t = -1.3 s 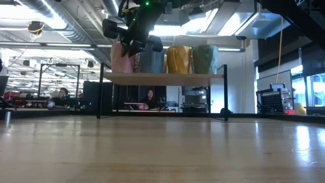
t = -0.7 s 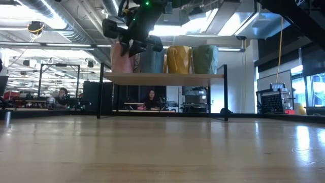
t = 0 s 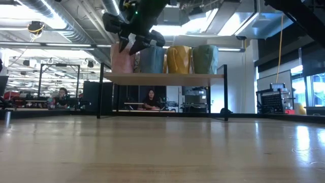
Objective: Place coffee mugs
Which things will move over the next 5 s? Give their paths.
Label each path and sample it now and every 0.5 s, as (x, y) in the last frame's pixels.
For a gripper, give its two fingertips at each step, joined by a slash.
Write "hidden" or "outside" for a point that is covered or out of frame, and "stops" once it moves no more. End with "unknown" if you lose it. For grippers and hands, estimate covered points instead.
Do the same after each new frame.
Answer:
robot's left gripper: outside outside outside outside outside outside (100, 3)/(99, 2) (96, 25)/(95, 24) (85, 35)/(85, 34) (85, 47)/(85, 46) (85, 47)/(85, 46)
robot's right gripper: (121, 52)/(130, 54) (124, 41)/(133, 44) outside outside outside outside (273, 7)/(273, 8) (264, 26)/(264, 26) (259, 40)/(259, 40) (263, 38)/(262, 38) (263, 38)/(263, 38)

